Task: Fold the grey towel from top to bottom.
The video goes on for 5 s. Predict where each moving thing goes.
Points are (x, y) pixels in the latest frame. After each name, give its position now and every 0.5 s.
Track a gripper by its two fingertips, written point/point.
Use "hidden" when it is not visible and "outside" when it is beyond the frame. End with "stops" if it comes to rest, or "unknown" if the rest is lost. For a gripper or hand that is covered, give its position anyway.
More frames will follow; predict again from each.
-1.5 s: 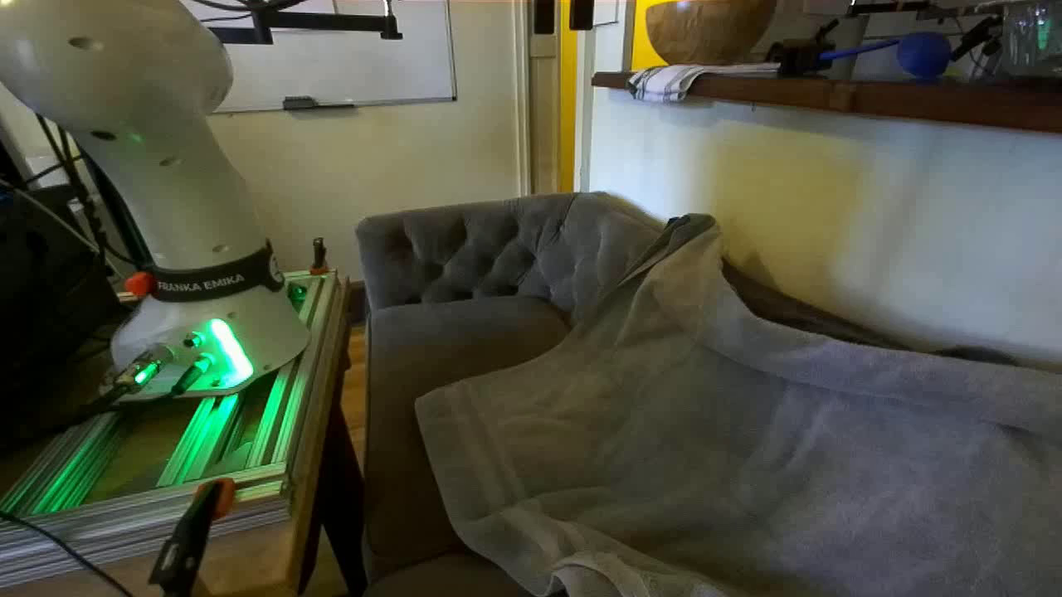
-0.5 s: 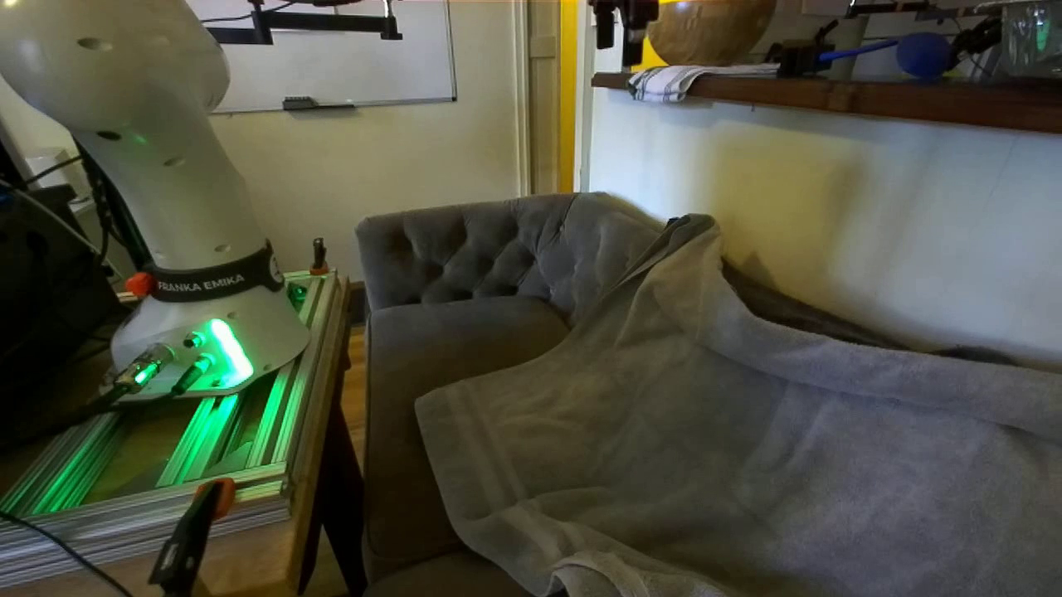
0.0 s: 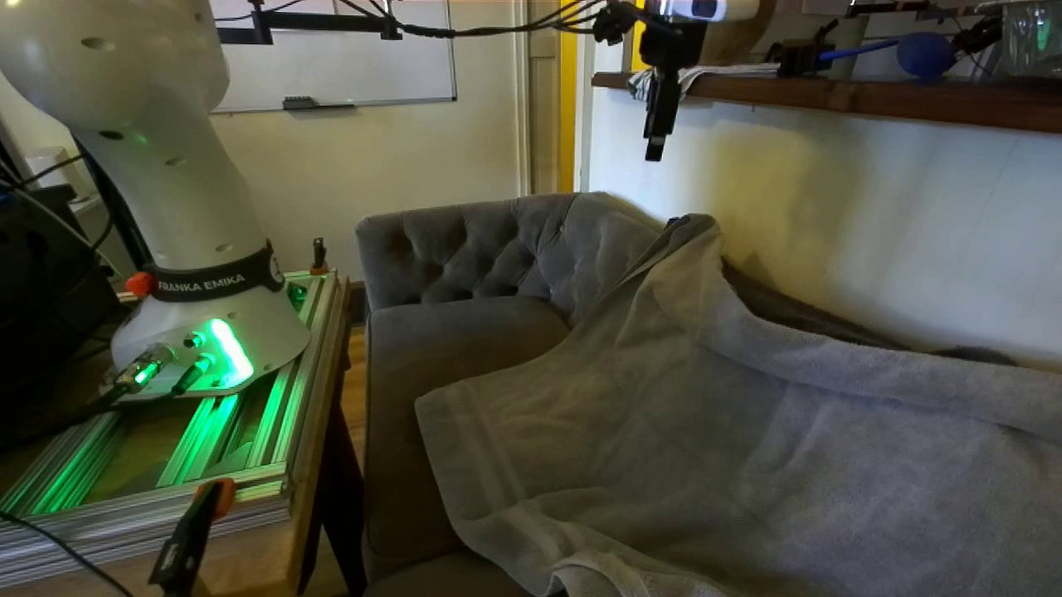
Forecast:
grey towel: (750, 448) (750, 448) (750, 448) (750, 448) (750, 448) (750, 447) (747, 447) (731, 453) (678, 462) (624, 472) (592, 478)
gripper: (654, 161)/(652, 140) (661, 166)/(662, 140) (681, 196)/(687, 170) (698, 222)/(707, 192) (703, 221)/(710, 197) (699, 226)/(701, 219) (683, 211)/(684, 210) (609, 226)/(610, 225) (526, 282)/(528, 281) (465, 303)/(468, 303) (460, 308)/(463, 308)

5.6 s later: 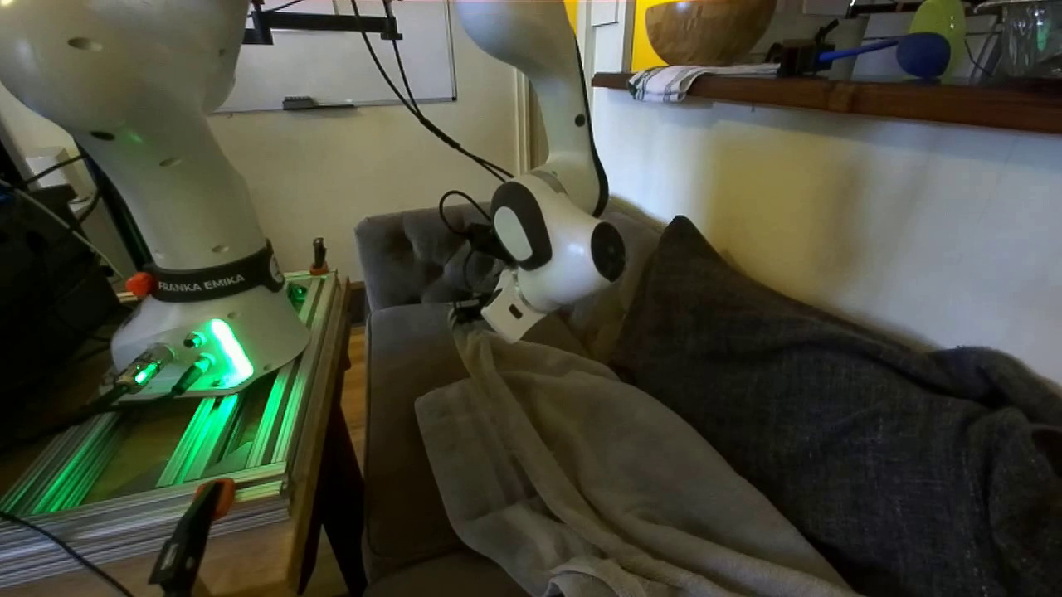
gripper: (460, 321)/(463, 321) (441, 362)/(443, 362) (428, 380)/(438, 381) (449, 384)/(487, 389) (508, 389)/(560, 392) (545, 427)/(603, 428) (687, 519)/(767, 507) (706, 540)/(784, 521) (746, 582)/(817, 546) (765, 577)/(834, 538) (783, 594)/(846, 546)

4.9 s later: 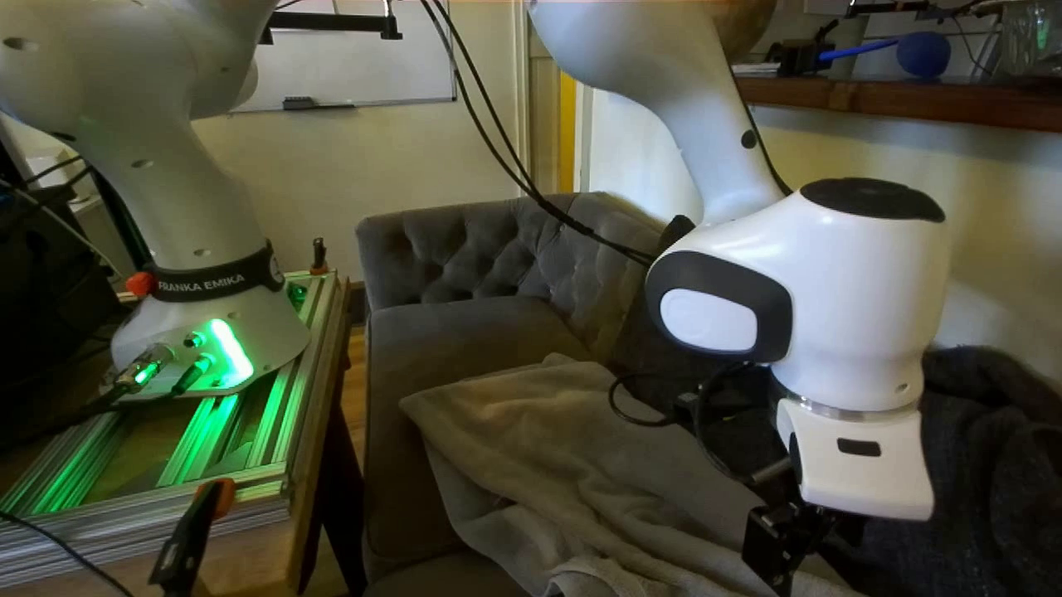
gripper: (779, 588)/(844, 542) outside/(866, 575) outside outside outside outside outside outside outside (637, 559)/(685, 540) (671, 423)/(716, 387)

